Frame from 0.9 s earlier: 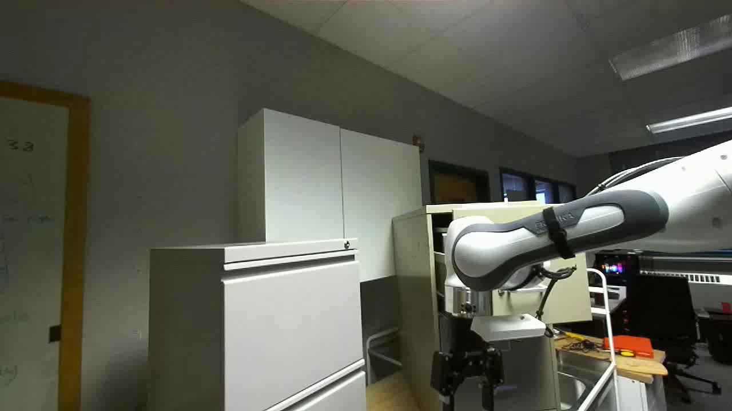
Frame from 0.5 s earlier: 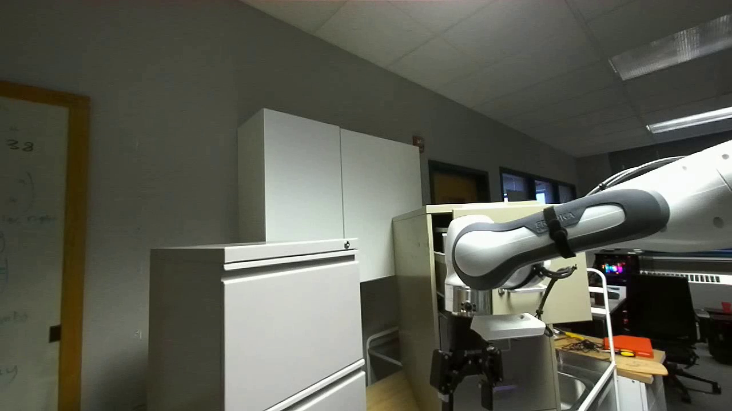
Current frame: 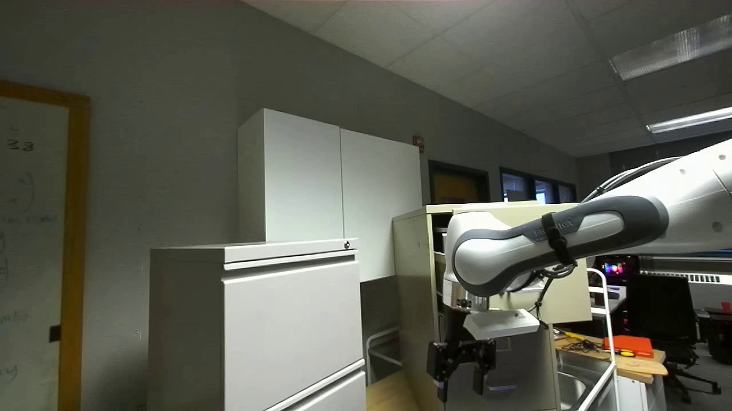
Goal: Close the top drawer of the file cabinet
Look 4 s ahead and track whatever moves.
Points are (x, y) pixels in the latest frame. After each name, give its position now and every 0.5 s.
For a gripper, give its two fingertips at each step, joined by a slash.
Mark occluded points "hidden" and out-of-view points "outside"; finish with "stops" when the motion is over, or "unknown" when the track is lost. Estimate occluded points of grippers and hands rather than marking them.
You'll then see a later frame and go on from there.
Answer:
beige file cabinet drawer: (514, 266) (514, 266) (514, 266) (512, 265) (508, 264) (501, 264) (495, 263) stops
gripper: (478, 393)/(444, 400) (470, 348)/(457, 350) (487, 296)/(486, 296) (483, 265)/(482, 265) (476, 264)/(475, 264) (464, 266)/(464, 266) (460, 264)/(459, 264) stops

